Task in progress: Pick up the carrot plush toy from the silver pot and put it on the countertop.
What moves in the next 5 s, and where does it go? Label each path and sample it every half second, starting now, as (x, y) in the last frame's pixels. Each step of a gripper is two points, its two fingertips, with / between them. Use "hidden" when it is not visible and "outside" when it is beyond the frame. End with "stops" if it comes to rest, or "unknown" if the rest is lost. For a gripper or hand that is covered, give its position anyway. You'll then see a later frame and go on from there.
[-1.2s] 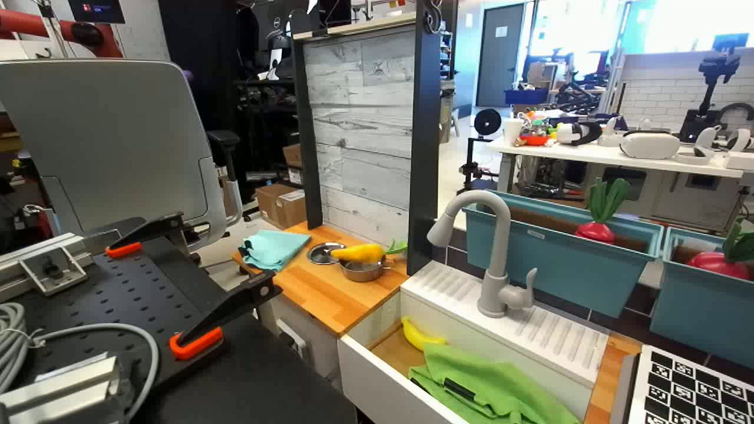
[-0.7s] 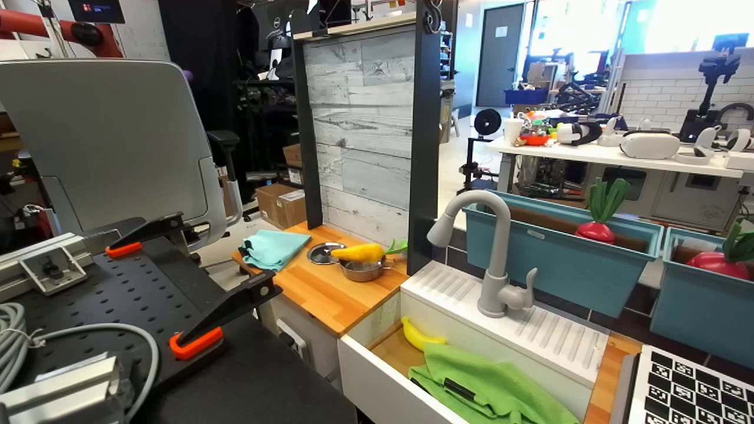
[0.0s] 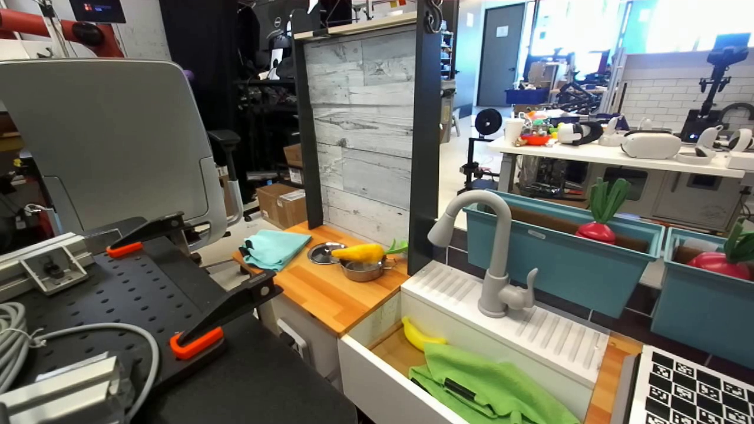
orange carrot plush toy: (365, 252) (365, 252) (365, 252) (365, 252) (365, 252) (365, 252) (365, 250) (361, 247) (345, 238) (315, 233) (295, 245)
gripper: outside (265, 34)/(249, 39) (322, 138)/(312, 123) (342, 205)/(338, 183) (360, 246)/(359, 223) (365, 260)/(365, 239) (369, 256)/(369, 246) (369, 250)/(369, 248) (350, 238)/(350, 237) (320, 228)/(319, 226) (300, 242)/(299, 241)

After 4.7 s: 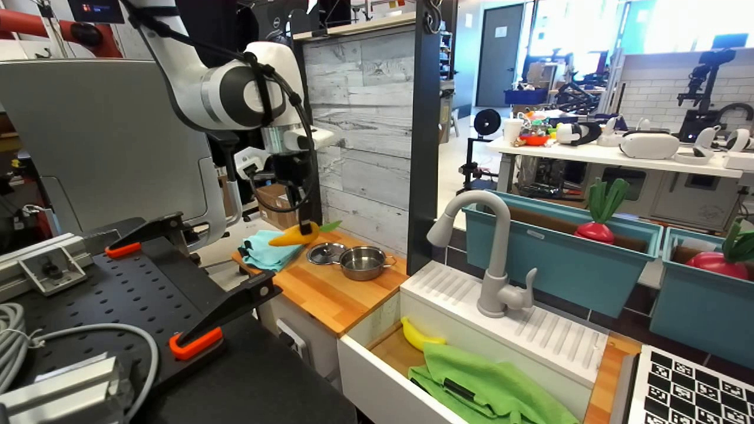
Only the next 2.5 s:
orange carrot plush toy: (300, 234) (296, 252) (302, 260) stops
gripper: (307, 233)/(306, 232) (299, 252)/(298, 251) (307, 259)/(306, 258) (312, 257)/(306, 251) (313, 243)/(301, 231) (309, 227)/(296, 216)

